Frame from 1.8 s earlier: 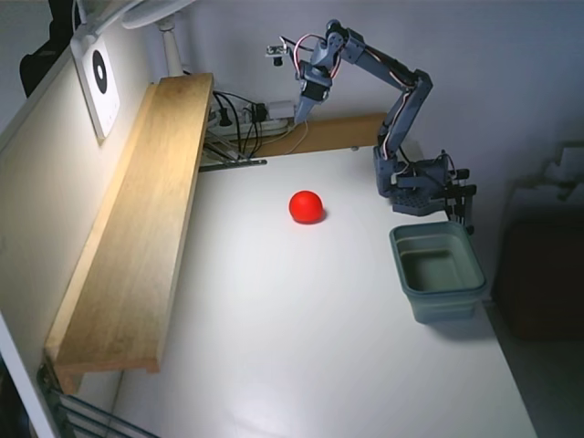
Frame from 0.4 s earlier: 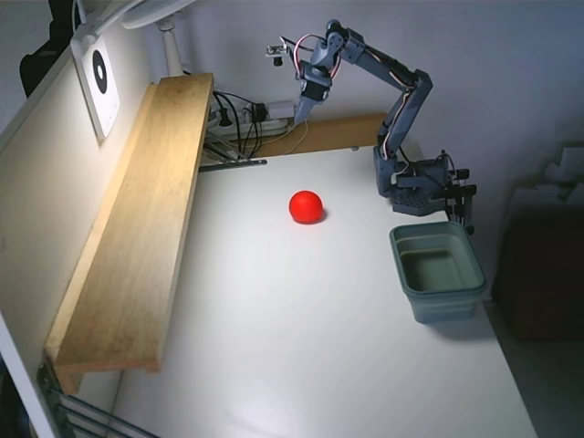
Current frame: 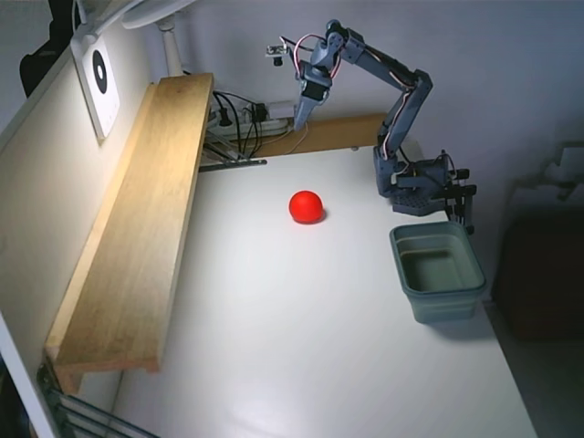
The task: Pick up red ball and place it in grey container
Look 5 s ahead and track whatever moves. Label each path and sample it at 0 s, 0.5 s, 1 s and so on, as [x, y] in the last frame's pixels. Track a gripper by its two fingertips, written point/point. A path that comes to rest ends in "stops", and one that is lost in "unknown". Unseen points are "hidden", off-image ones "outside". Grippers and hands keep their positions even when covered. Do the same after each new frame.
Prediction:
gripper: [295, 126]/[295, 133] [296, 125]/[296, 142] [296, 126]/[297, 143] [299, 130]/[300, 147] [304, 138]/[304, 156] [302, 141]/[303, 159] [294, 145]/[294, 163] [294, 156]/[295, 174] [299, 175]/[299, 194] [302, 194]/[303, 214] [302, 201]/[302, 220]

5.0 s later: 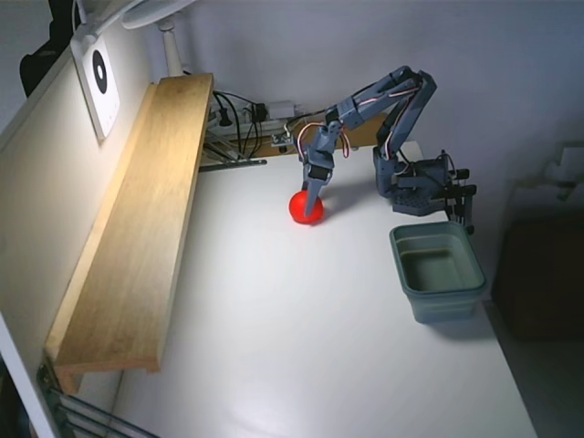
red ball: [306, 207] [305, 205] [308, 201] [301, 172] [296, 145] [276, 118] [280, 127] [316, 145] [362, 159] [392, 159] [422, 159]
gripper: [302, 201]/[302, 220] [301, 203]/[302, 216] [304, 199]/[305, 212] [297, 171]/[298, 183] [292, 144]/[292, 156] [272, 117]/[272, 128] [274, 126]/[279, 137] [297, 148]/[316, 157] [347, 164]/[377, 169] [416, 168]/[451, 165] [425, 167]/[459, 164]

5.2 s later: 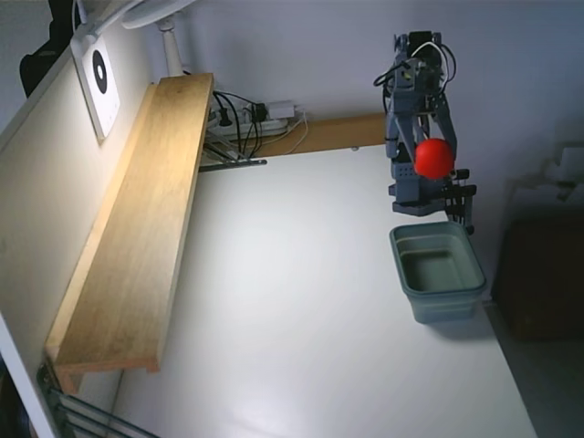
red ball: [434, 159] [424, 160] [424, 172] [423, 178] [423, 194] [424, 211] [429, 238] [430, 255] [426, 258] stops
gripper: [418, 168]/[453, 165] [409, 168]/[444, 166] [409, 179]/[442, 177] [408, 189]/[441, 187] [409, 202]/[442, 201] [411, 224]/[445, 223] [411, 221]/[461, 219] [411, 221]/[462, 219] [408, 221]/[459, 220] [375, 215]/[417, 218] [326, 194]/[351, 202]

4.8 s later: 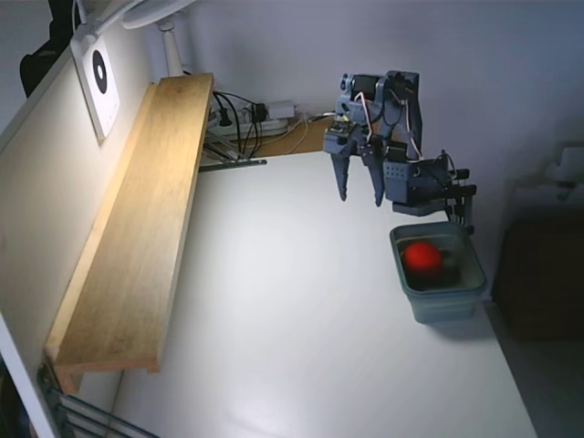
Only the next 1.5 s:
gripper: [344, 204]/[377, 211] [305, 177]/[320, 184] [290, 150]/[294, 154] [292, 131]/[292, 133]

